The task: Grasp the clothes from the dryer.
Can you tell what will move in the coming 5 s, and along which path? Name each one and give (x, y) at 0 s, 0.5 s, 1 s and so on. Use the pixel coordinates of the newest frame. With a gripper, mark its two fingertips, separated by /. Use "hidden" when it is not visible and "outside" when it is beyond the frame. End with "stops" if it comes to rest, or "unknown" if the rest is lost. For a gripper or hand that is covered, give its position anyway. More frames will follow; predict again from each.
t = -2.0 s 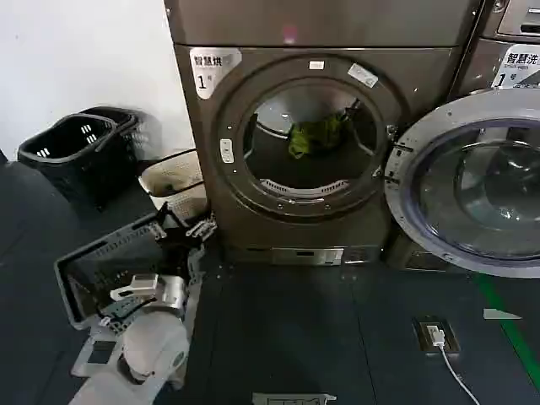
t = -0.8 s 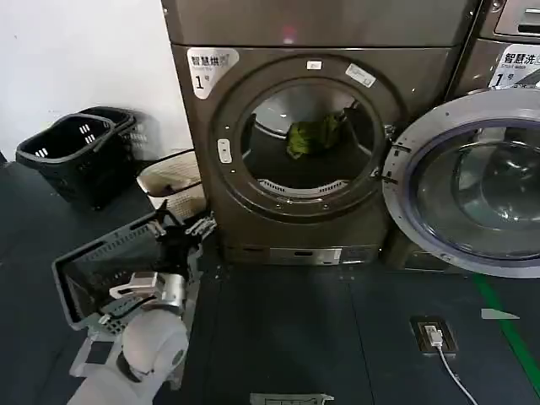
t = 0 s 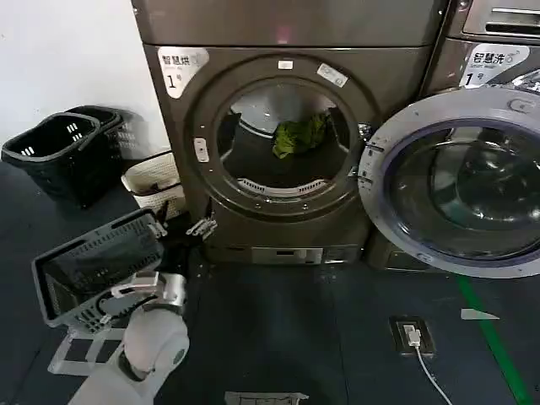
green garment: (300, 136) (286, 135) (279, 136) (268, 136) (267, 137) (267, 137) (265, 141) (263, 146) (262, 153) (260, 160) (260, 168)
robot gripper: (167, 200)/(210, 198) (168, 200)/(211, 197) (166, 199)/(210, 196) (164, 197)/(207, 193) (169, 197)/(212, 195) (174, 197)/(216, 197) (179, 196)/(220, 197) (181, 195)/(223, 197) stops

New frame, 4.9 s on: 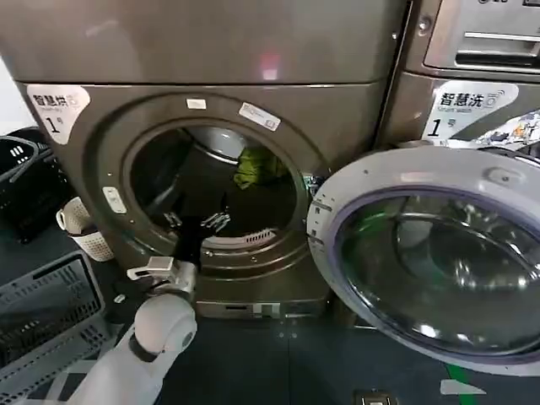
green garment: (260, 166) (259, 175) (253, 182) hidden hidden hidden hidden hidden hidden hidden hidden
robot gripper: (182, 193)/(225, 194) (182, 192)/(225, 193) (183, 192)/(226, 193) (185, 191)/(228, 193) (187, 190)/(230, 192) (190, 189)/(233, 191) (201, 186)/(241, 189) (218, 183)/(254, 187) (225, 180)/(256, 184) stops

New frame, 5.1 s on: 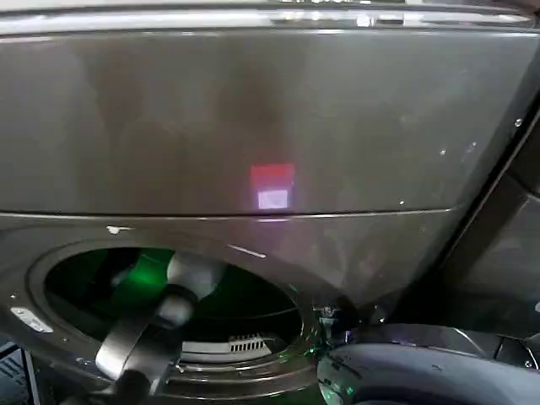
robot gripper: (227, 177)/(253, 181) (225, 180)/(250, 184) (222, 185)/(246, 189) (223, 188)/(244, 192) (229, 191)/(235, 192) (233, 189)/(237, 190) (228, 182)/(232, 183) (230, 181)/(234, 182) (232, 179)/(237, 180) (235, 178)/(239, 179) (237, 179)/(242, 180)

